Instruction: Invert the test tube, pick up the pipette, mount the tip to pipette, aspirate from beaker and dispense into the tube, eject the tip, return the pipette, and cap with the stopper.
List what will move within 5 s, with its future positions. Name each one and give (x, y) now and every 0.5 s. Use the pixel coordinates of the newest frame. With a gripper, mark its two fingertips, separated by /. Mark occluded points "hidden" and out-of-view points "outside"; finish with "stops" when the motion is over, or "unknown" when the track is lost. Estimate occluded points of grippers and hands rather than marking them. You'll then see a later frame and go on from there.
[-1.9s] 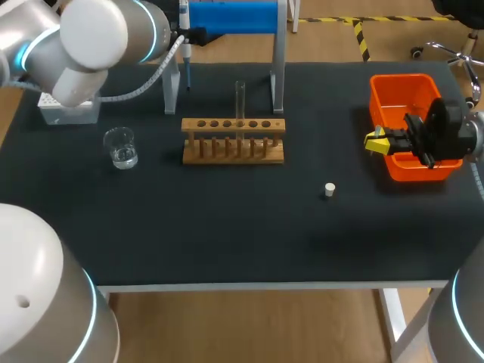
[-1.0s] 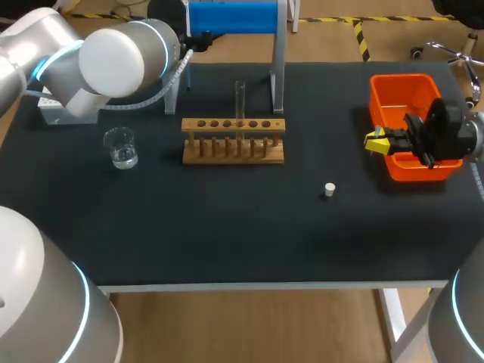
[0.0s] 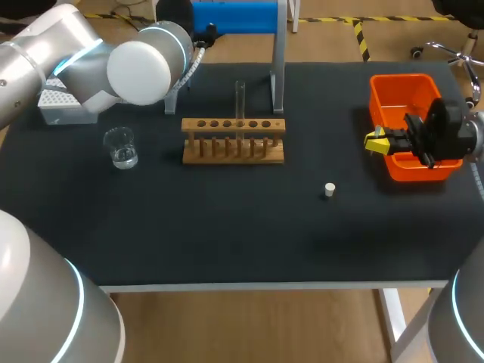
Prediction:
white and blue pipette: (185, 35) (185, 35) (185, 35) (185, 35) (185, 35) (185, 34) (186, 34) (187, 33) (185, 26) (182, 18) (177, 14)
robot's left gripper: (173, 26)/(208, 26) (172, 23)/(207, 23) (171, 21)/(206, 20) (171, 20)/(205, 19) (170, 20)/(204, 19) (170, 20)/(204, 19) (176, 21)/(197, 21) (181, 22)/(191, 22) (180, 14)/(190, 14) (178, 2)/(187, 2) outside

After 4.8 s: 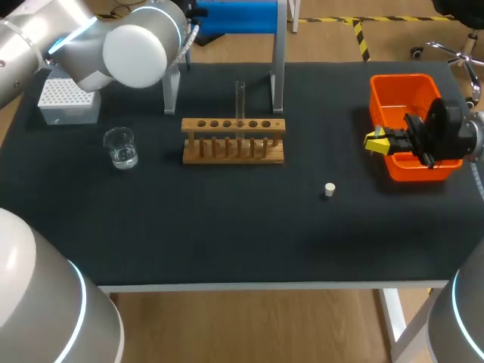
white and blue pipette: (181, 14) (172, 13) (164, 13) (162, 14) (163, 13) (163, 12) (171, 17) (175, 22) (183, 23) (189, 22) (193, 22)
robot's left gripper: outside outside outside outside/(168, 2) outside outside outside/(182, 5) (174, 6)/(185, 12) (180, 5)/(190, 11) (200, 2)/(210, 10) (205, 0)/(214, 9)

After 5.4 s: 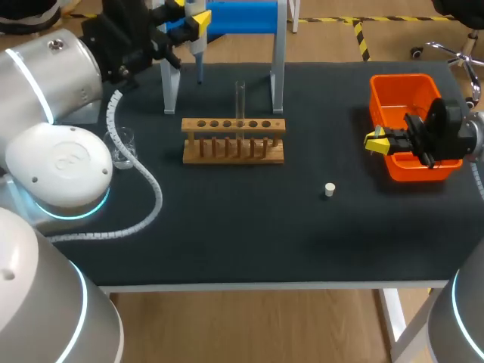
white and blue pipette: (196, 21) (181, 8) (174, 0) (178, 1) (187, 13) (195, 26) (200, 36) (205, 46) (211, 57) (224, 70) (227, 72)
robot's left gripper: (198, 3)/(207, 11) outside/(206, 6) outside outside outside/(192, 6) (215, 21)/(203, 28) (222, 38)/(213, 47) (221, 39)/(212, 48) (217, 37)/(209, 46) (244, 59)/(238, 69) (241, 58)/(237, 68)

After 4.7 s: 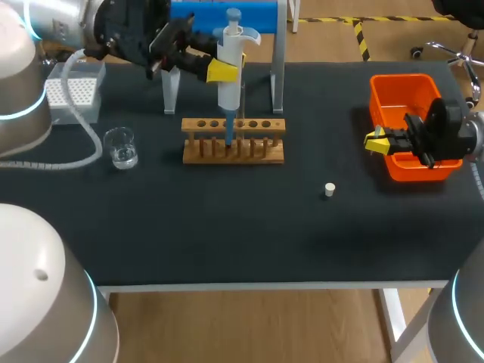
translucent blue pipette tip: (375, 140) (375, 140) (375, 140) (375, 140) (364, 140) (346, 141) (328, 142) (302, 149) (295, 151) (280, 156) (264, 161)
robot's right gripper: (364, 143)/(363, 141) (364, 143)/(363, 141) (364, 143)/(363, 141) (364, 143)/(363, 141) (364, 143)/(363, 141) (363, 143)/(363, 141) (317, 147)/(316, 145) (283, 155)/(283, 152) (284, 155)/(283, 153) (270, 163)/(270, 160) (247, 166)/(247, 163)

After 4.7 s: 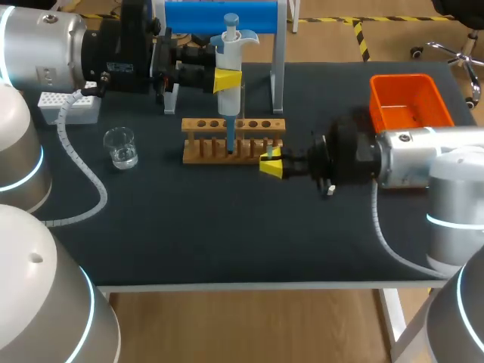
translucent blue pipette tip: (269, 160) (261, 162) (252, 164) (241, 164) (236, 163) stops
robot's right gripper: (258, 164)/(258, 162) (243, 168)/(243, 166) (241, 168)/(240, 166) (229, 169)/(229, 167) (223, 167)/(223, 164) (222, 168)/(222, 165) (222, 166)/(222, 163) (222, 164)/(222, 162) (222, 164)/(222, 161) (223, 157)/(224, 155) (225, 167)/(225, 152)

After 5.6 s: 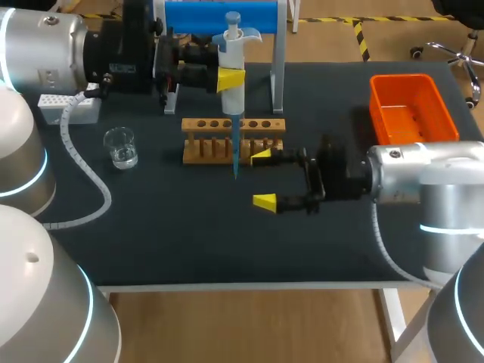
white and blue pipette: (233, 79) (233, 79) (233, 79) (233, 79) (227, 78) (174, 67) (119, 62) (97, 56) (97, 49) stops
translucent blue pipette tip: (236, 163) (236, 163) (236, 163) (236, 163) (228, 160) (181, 144) (134, 132) (116, 124) (117, 116) stops
robot's left gripper: (244, 62)/(245, 72) (244, 62)/(245, 72) (244, 62)/(245, 72) (244, 62)/(245, 72) (238, 60)/(239, 71) (184, 49)/(184, 60) (124, 45)/(125, 55) (102, 41)/(103, 50) (104, 34)/(105, 43) stops

